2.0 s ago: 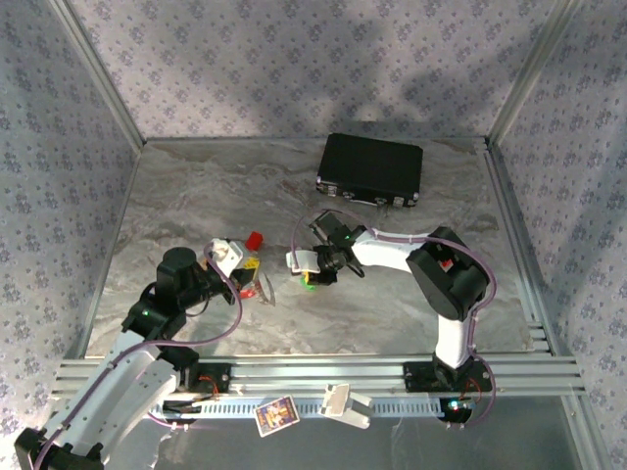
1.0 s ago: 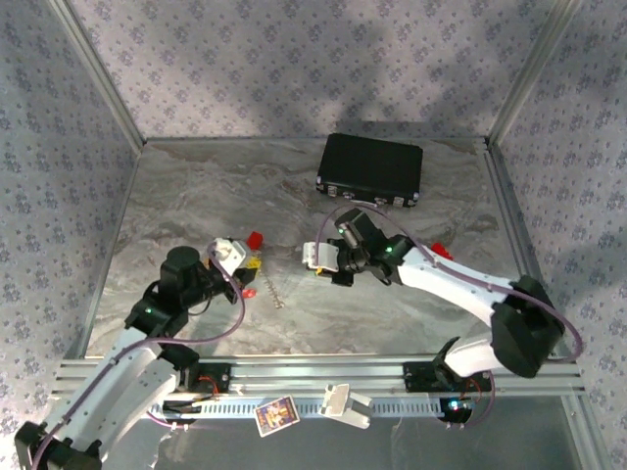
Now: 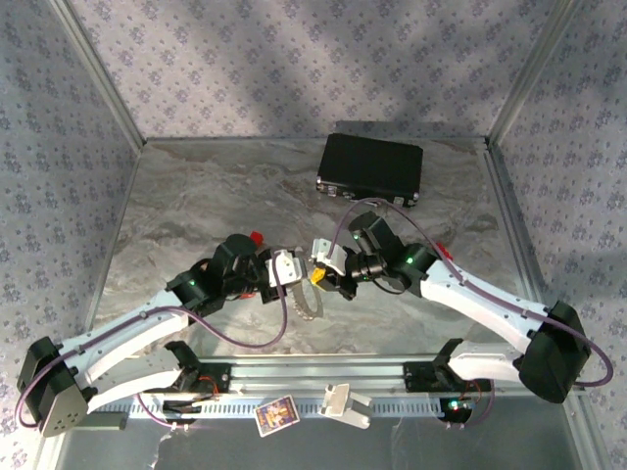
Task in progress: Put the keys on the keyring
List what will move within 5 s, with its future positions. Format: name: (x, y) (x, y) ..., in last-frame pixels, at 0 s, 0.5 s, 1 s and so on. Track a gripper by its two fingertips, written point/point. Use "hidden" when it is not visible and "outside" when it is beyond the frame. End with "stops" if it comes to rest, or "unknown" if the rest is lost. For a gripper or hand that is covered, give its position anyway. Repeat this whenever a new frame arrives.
robot's right gripper: (313, 280)/(313, 280) (312, 275)/(312, 275) (312, 277)/(312, 276) (312, 272)/(312, 271) (312, 270)/(312, 269) (311, 266)/(311, 265) (311, 266)/(311, 266) (316, 269)/(320, 256) (309, 278)/(310, 264) (303, 277)/(303, 267) (302, 275)/(302, 274)

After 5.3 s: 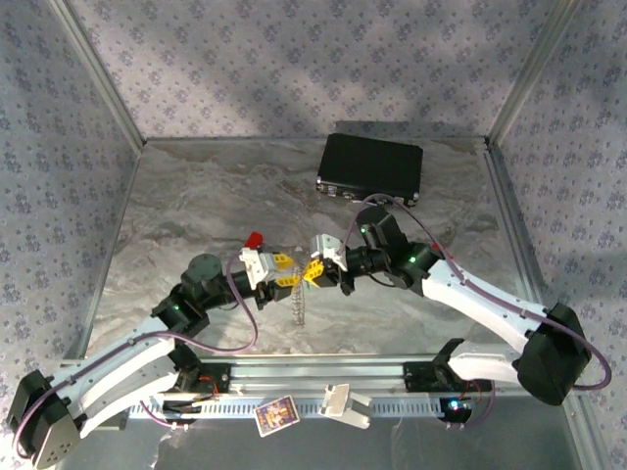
large metal keyring: (299, 295) (313, 289) (306, 293) (304, 295) (311, 293) (315, 292) (310, 295) (310, 296) (311, 298) (315, 297) (315, 295)
robot's left gripper: (294, 263)/(299, 277) (297, 267)/(301, 280) (301, 271)/(303, 279) (304, 276)/(304, 276) (306, 272)/(306, 272) (309, 274)/(309, 274) (310, 276)/(310, 276) (310, 277)/(310, 277) (311, 281)/(311, 281) (312, 279)/(312, 279) (311, 269)/(313, 281)
robot's right gripper: (305, 276)/(305, 276) (312, 271)/(312, 270) (309, 276)/(309, 276) (313, 274)/(314, 260) (318, 276)/(320, 262) (319, 274)/(322, 261) (318, 279)/(319, 270) (319, 276)/(319, 275) (317, 283)/(318, 279) (315, 278)/(315, 275) (320, 277)/(320, 277)

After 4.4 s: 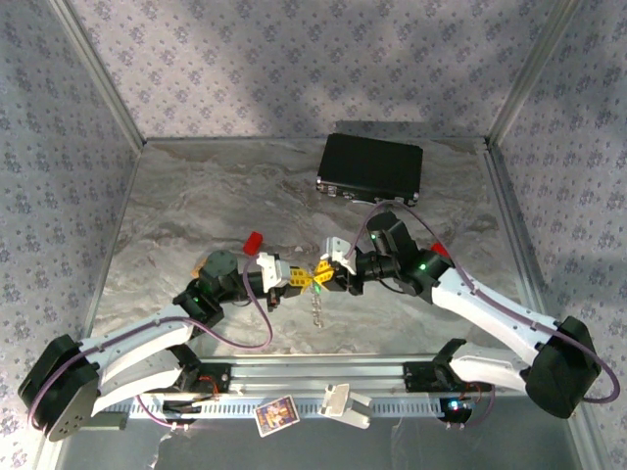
robot's right gripper: (316, 279)/(316, 274) (319, 279)/(319, 278) (319, 276)/(319, 276) (315, 279)/(315, 278) (320, 281)/(322, 268) (316, 277)/(316, 277) (319, 277)/(319, 277) (319, 282)/(319, 281) (327, 278)/(328, 266) (319, 279)/(320, 271) (320, 279)/(320, 278)

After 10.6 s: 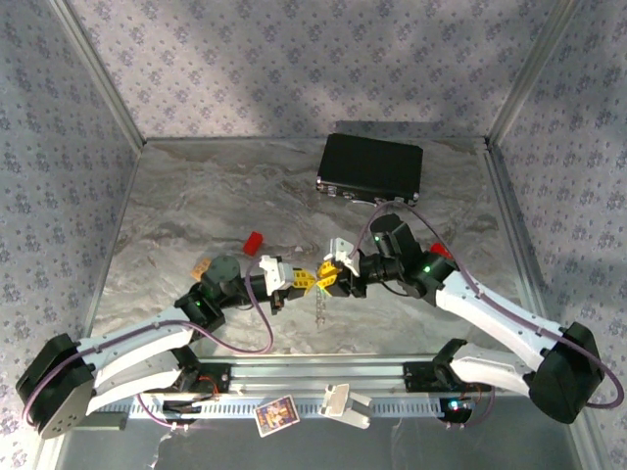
large metal keyring: (320, 298) (321, 298) (316, 303) (317, 303) (319, 303) (318, 303) (316, 303) (306, 301) (317, 302) (321, 296) (318, 295)
robot's right gripper: (318, 284)/(319, 275) (320, 282)/(320, 281) (320, 282)/(320, 282) (319, 284)/(319, 284) (321, 285)/(322, 278) (325, 287)/(326, 275) (324, 285)/(324, 281) (322, 286)/(322, 285) (323, 288)/(324, 279) (326, 296)/(328, 284) (316, 288)/(319, 276)

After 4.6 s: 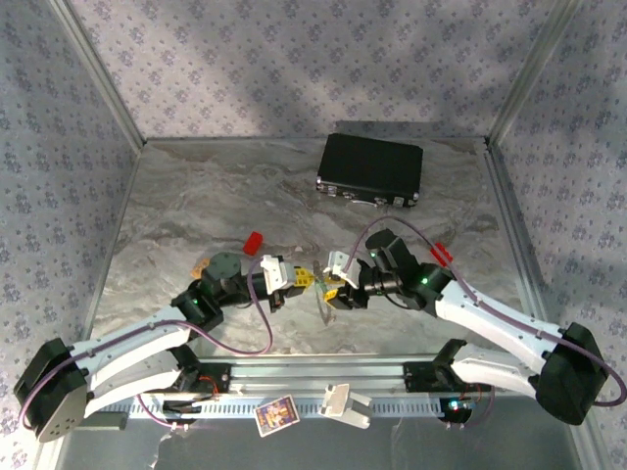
robot's right gripper: (324, 296)/(326, 282) (316, 287)/(318, 276) (317, 282)/(317, 281) (319, 278)/(319, 277) (322, 278)/(322, 278) (319, 289)/(319, 288) (319, 282)/(319, 281) (323, 277)/(323, 276) (321, 288)/(321, 288) (323, 277)/(323, 276) (319, 290)/(319, 289)

